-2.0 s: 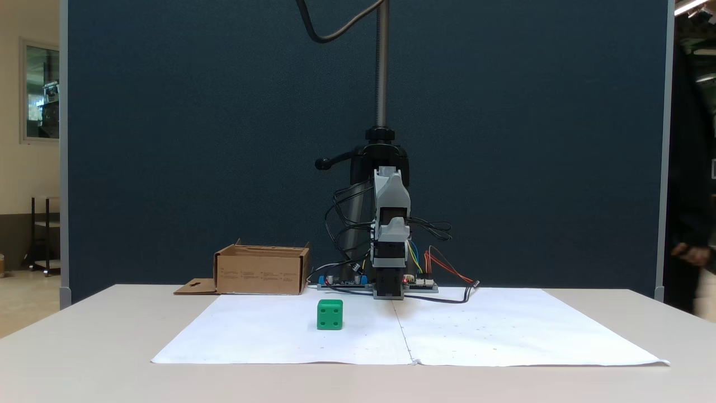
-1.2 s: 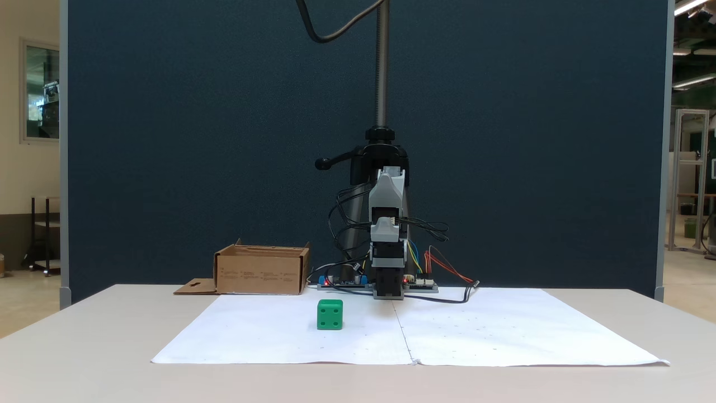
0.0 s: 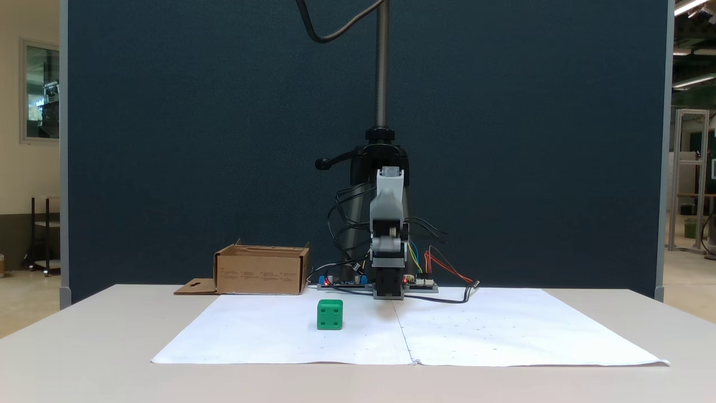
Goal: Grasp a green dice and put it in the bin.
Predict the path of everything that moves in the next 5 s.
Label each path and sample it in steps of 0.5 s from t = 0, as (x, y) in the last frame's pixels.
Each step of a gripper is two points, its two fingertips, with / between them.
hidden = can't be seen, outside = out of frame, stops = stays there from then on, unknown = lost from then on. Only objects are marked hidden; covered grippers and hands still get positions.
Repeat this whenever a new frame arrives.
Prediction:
grey robot gripper: (387, 193)/(386, 241) (385, 165)/(385, 215) (386, 221)/(386, 249) (381, 232)/(382, 248) (366, 239)/(369, 249) (349, 247)/(353, 252) (342, 254)/(348, 256) (332, 262)/(339, 262) (326, 271)/(334, 270) (325, 277)/(333, 274) (324, 282)/(332, 278)

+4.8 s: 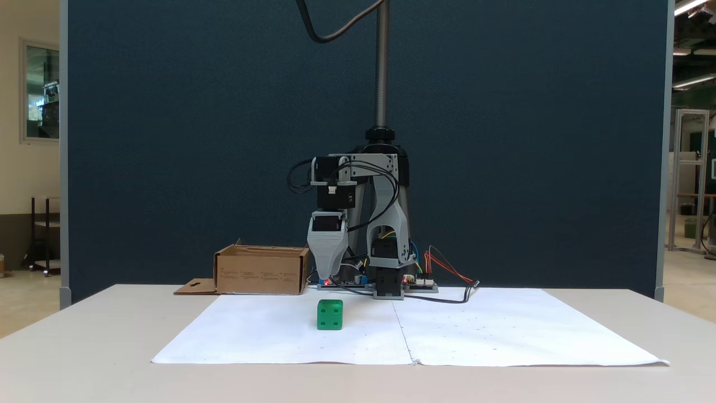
green dice: (330, 315) (330, 315) (330, 315) (330, 315) (330, 315) (329, 315) (314, 281) (296, 240) (281, 234) (267, 236) (256, 238)
grey robot gripper: (324, 280)/(332, 276) (322, 284)/(332, 280) (322, 301)/(332, 295) (321, 317)/(331, 311) (322, 326)/(331, 319) (323, 329)/(331, 322) (303, 294)/(320, 289) (278, 250)/(305, 247) (262, 242)/(292, 241) (249, 244)/(279, 244) (245, 239)/(274, 243)

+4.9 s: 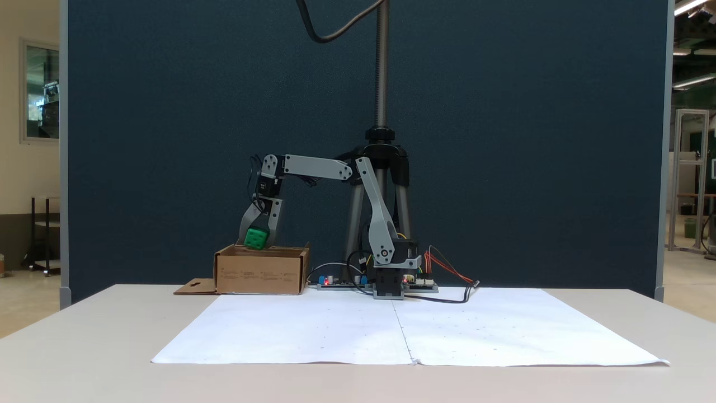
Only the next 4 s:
grey robot gripper: (238, 245)/(268, 246) (272, 215)/(298, 231) (306, 184)/(327, 217) (344, 160)/(358, 206) (387, 172)/(388, 221) (393, 239)/(393, 272) (395, 303)/(394, 306) (394, 255)/(393, 281) (393, 216)/(393, 261)

